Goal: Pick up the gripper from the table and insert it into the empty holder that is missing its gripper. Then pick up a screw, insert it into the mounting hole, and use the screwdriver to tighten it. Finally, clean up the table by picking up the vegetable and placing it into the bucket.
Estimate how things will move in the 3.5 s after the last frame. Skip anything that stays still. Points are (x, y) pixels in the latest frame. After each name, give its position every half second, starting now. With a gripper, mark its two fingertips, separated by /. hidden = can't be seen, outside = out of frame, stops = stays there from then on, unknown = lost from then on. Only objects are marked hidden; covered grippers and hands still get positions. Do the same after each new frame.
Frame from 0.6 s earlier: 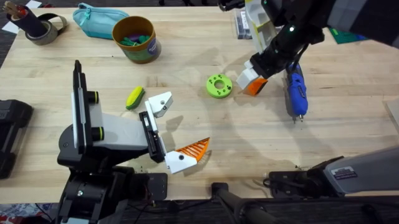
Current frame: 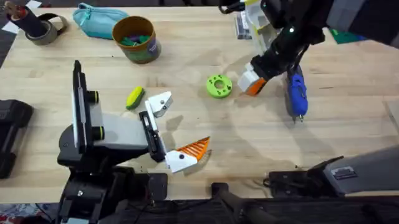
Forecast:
orange gripper finger: (254, 86) (254, 88) (253, 90) (254, 90) (254, 90) (255, 87) (256, 86) (263, 67)
right gripper: (257, 93)/(262, 78) (259, 92)/(262, 78) (261, 91)/(262, 78) (261, 91)/(262, 78) (261, 89)/(261, 78) (258, 90)/(256, 85) (257, 91)/(255, 86) (262, 72)/(260, 68)

